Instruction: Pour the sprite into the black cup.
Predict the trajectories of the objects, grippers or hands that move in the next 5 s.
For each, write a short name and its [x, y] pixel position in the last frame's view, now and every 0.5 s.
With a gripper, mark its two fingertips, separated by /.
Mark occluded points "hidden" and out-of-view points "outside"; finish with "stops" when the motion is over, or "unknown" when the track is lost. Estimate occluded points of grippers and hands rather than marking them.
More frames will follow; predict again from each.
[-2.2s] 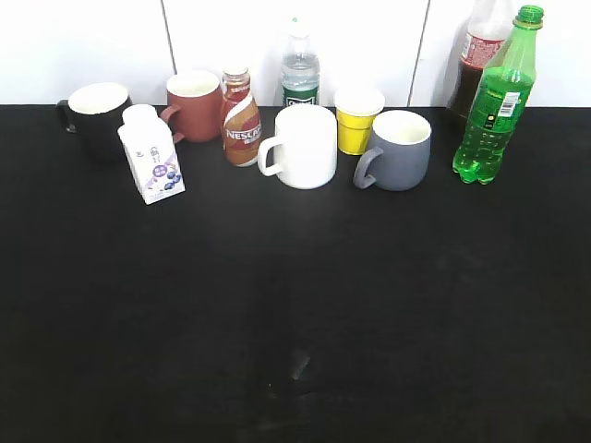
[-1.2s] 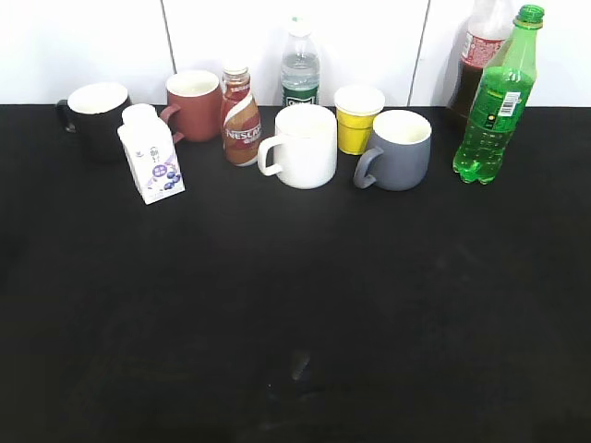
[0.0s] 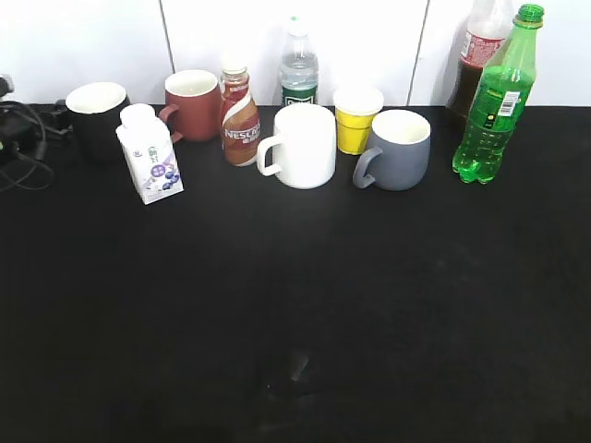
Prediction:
black mug: [98, 122] [98, 122] [71, 86] [109, 106] [191, 171] [206, 178] [206, 177] [209, 176] [212, 179] [211, 187] [211, 189]
green sprite bottle: [498, 102] [498, 102] [498, 102] [498, 102] [498, 102] [498, 102] [496, 99] [437, 70] [329, 40] [318, 55] [322, 57]
robot's left gripper: [41, 109]/[70, 113] [62, 104]/[76, 107] [46, 74]/[49, 75] [63, 69]/[67, 70] [161, 149]/[164, 150] [172, 140]/[175, 141] [173, 138]/[176, 139] [173, 132]/[177, 133] [184, 129]/[187, 130] [186, 135]/[189, 138] [186, 134]/[189, 137]
robot's right gripper: outside outside outside outside [539, 116]/outside [475, 109]/[527, 106] [458, 109]/[493, 106] [464, 28]/[501, 16] [295, 63]/[314, 18] [324, 56]/[323, 10] [326, 54]/[323, 9]

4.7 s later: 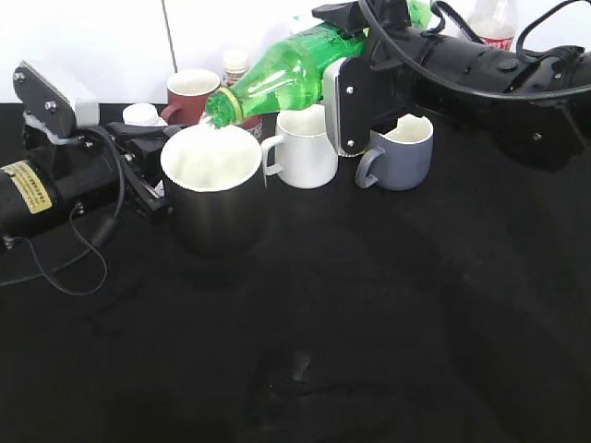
black mug: [211, 189] [211, 189] [210, 187] [205, 176] [188, 149] [156, 138] [125, 128] [107, 122] stops
green sprite bottle: [322, 57] [322, 57] [321, 53] [325, 40] [344, 19] [344, 19] [345, 20] [353, 19] [533, 16] [506, 65] [493, 94]
robot's left gripper: [186, 135]/[189, 137] [185, 134]/[188, 136] [182, 133]/[185, 136] [178, 124]/[181, 127] [130, 85]/[134, 86] [10, 16]/[14, 16] [74, 105]/[78, 105] [67, 109]/[86, 110] [2, 65]/[32, 68] [26, 44]/[59, 51] [25, 35]/[58, 42]
robot's right gripper: [325, 56]/[323, 10] [325, 51]/[322, 6] [324, 50]/[322, 4] [320, 49]/[326, 1] [302, 17]/outside [302, 14]/outside [303, 14]/outside [306, 12]/outside [497, 1]/outside [470, 103]/[500, 99] [457, 111]/[493, 104]

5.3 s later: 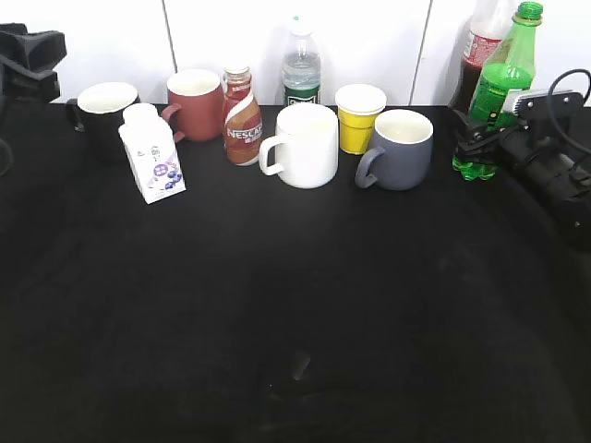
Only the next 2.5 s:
robot's left gripper: [25, 34]/[57, 41] [26, 42]/[58, 49] outside outside outside outside
robot's right gripper: [458, 118]/[499, 111] [488, 150]/[535, 146] [487, 259]/[545, 238] outside outside outside

